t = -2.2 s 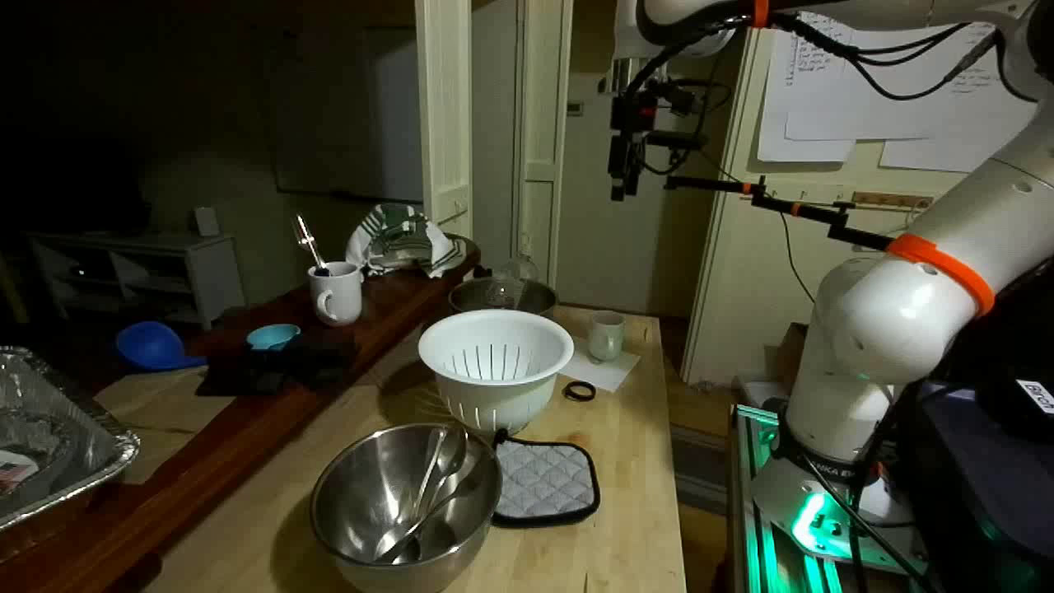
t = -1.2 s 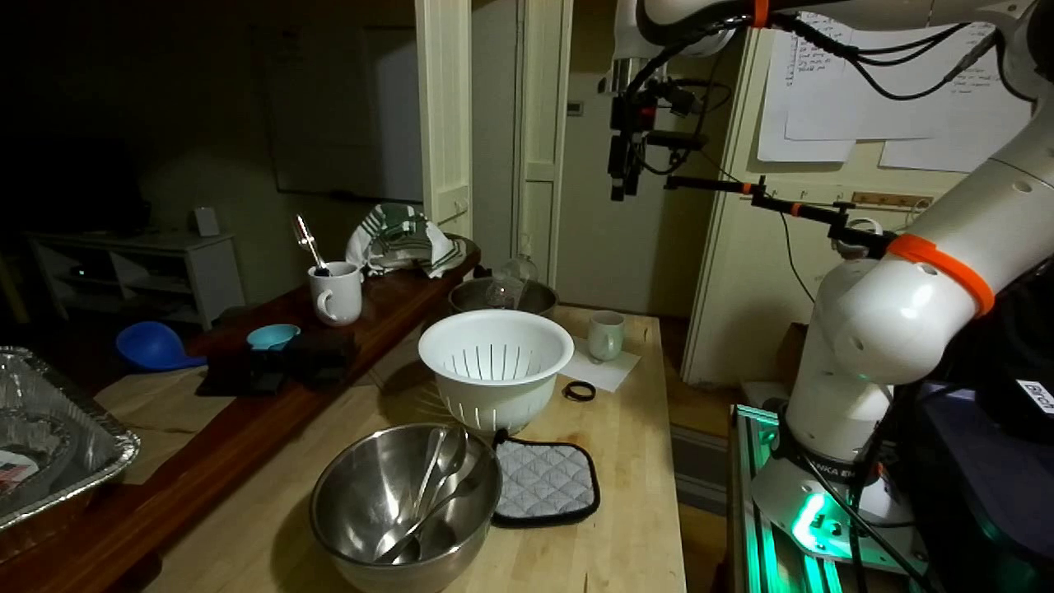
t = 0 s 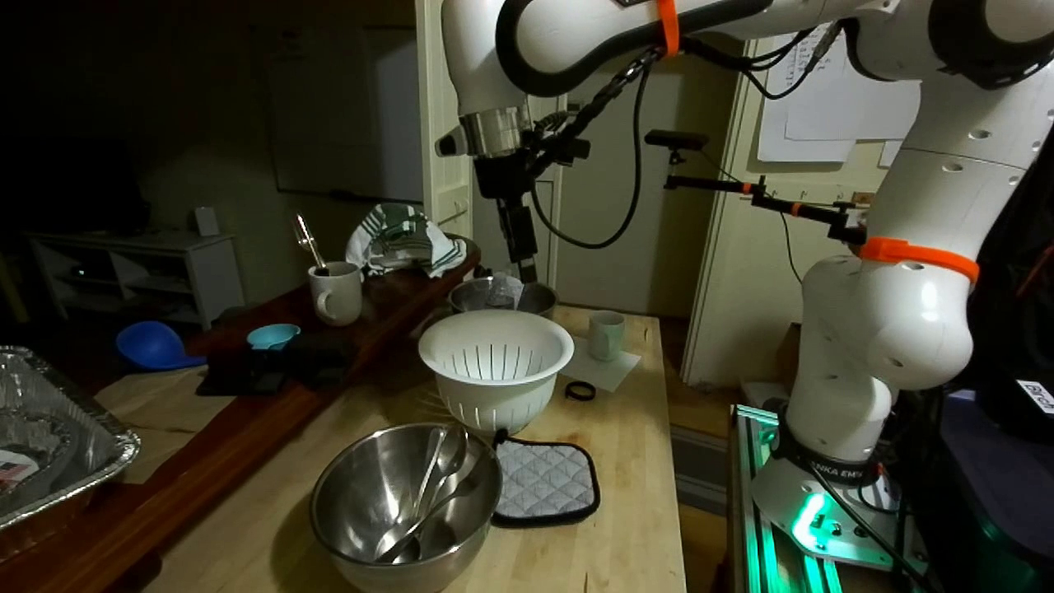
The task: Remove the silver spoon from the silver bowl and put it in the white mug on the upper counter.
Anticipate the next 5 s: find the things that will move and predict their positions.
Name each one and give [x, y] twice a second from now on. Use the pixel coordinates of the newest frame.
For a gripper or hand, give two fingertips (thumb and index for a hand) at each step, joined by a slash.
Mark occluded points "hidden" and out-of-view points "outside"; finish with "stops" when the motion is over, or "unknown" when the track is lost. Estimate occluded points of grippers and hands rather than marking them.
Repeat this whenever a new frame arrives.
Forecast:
silver spoon: [417, 511] [417, 511] [417, 511] [417, 511] [417, 511] [417, 511] [415, 510] [413, 505] [422, 488] [439, 440] [442, 393]
gripper: [519, 262]/[530, 281] [484, 313]/[509, 336] [445, 365]/[488, 390] [442, 382]/[489, 404] [425, 433]/[476, 455] [423, 436]/[468, 459] [422, 444]/[445, 457] [425, 448]/[437, 454] [418, 434]/[431, 442] [451, 357]/[465, 365] [452, 320]/[465, 327]

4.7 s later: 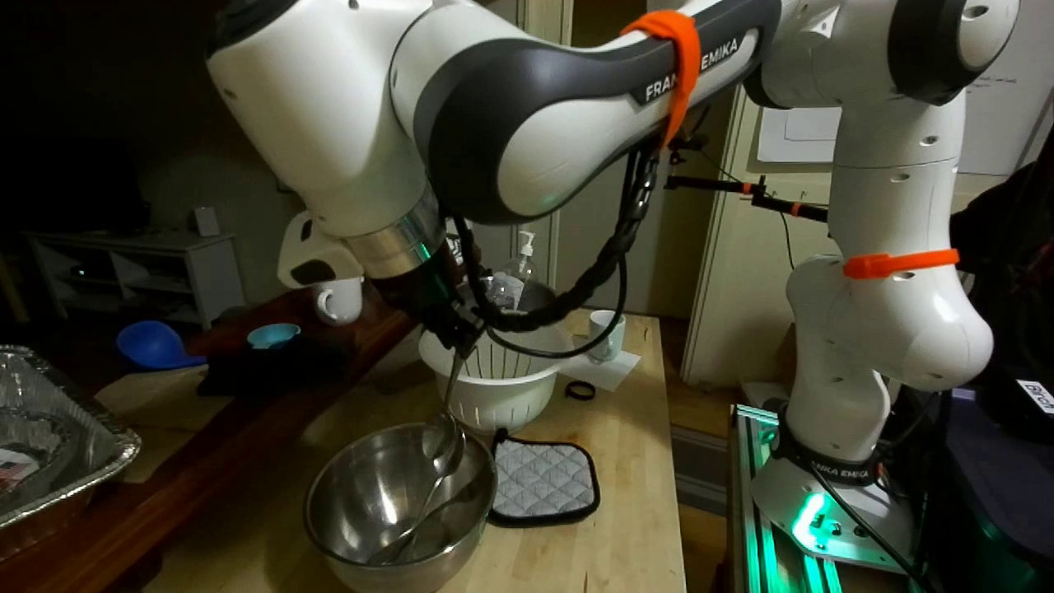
silver spoon: [443, 420] [442, 380] [439, 419] [436, 463] [423, 487] [411, 511] stops
human hand: outside outside outside outside outside outside outside [950, 214]/[935, 231] [919, 218]/[909, 232] [910, 226]/[903, 238] outside
gripper: [452, 341]/[465, 348] [453, 306]/[466, 313] [456, 285]/[470, 292] [424, 244]/[437, 253] [368, 193]/[382, 203] [390, 239]/[428, 262] [446, 272]/[484, 289] [415, 324]/[456, 348] [425, 462]/[459, 509] [423, 432]/[459, 476] [412, 417]/[455, 452]

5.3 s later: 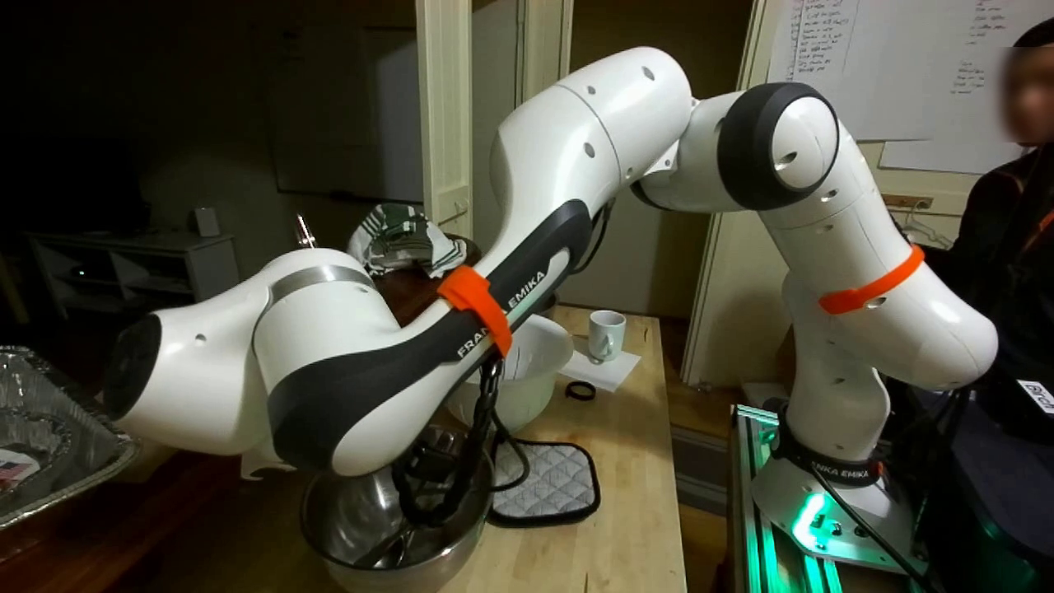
silver spoon: [410, 512] [410, 512] [410, 512] [411, 498] [412, 484] [438, 451] [464, 417] [471, 363] [467, 294] [462, 226] [440, 189]
gripper: [406, 428]/[450, 459] [406, 451]/[449, 479] [433, 468]/[458, 485] [459, 470]/[464, 474] [472, 410]/[474, 412] [491, 357]/[494, 358] [538, 306]/[540, 307] [532, 297]/[535, 298] [478, 247]/[481, 248] [492, 160]/[495, 160] [469, 141]/[472, 142]

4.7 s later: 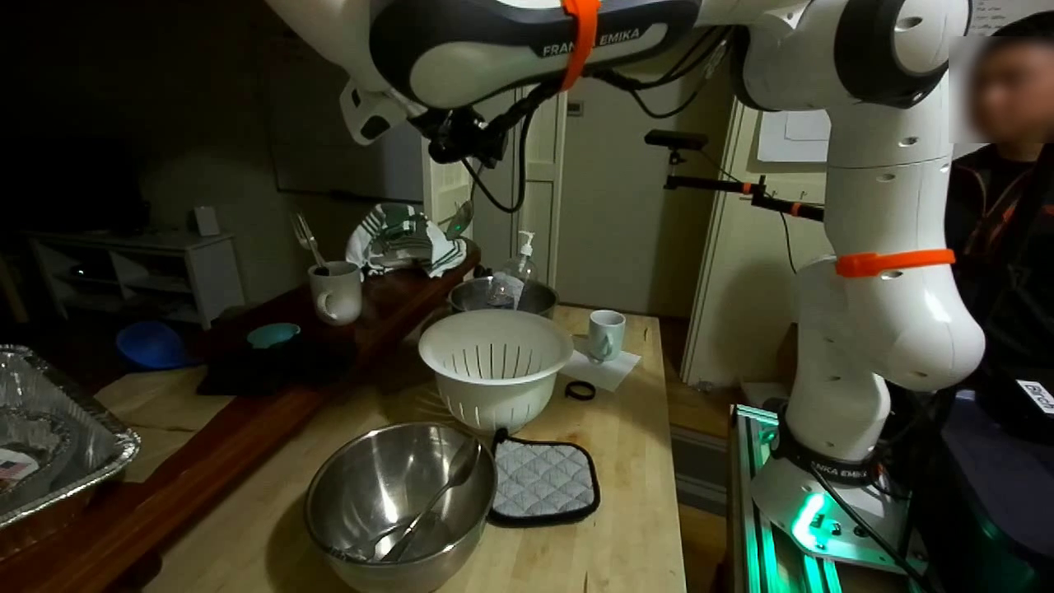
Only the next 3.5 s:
silver spoon: [459, 212] [428, 178] [374, 158] [368, 178] [360, 210] hidden hidden hidden
gripper: [492, 161]/[495, 161] [444, 118]/[447, 119] [379, 112]/[383, 112] [381, 116]/[384, 116] [356, 158]/[359, 158] [331, 185]/[334, 186] [337, 198]/[340, 198] [339, 217]/[342, 217]

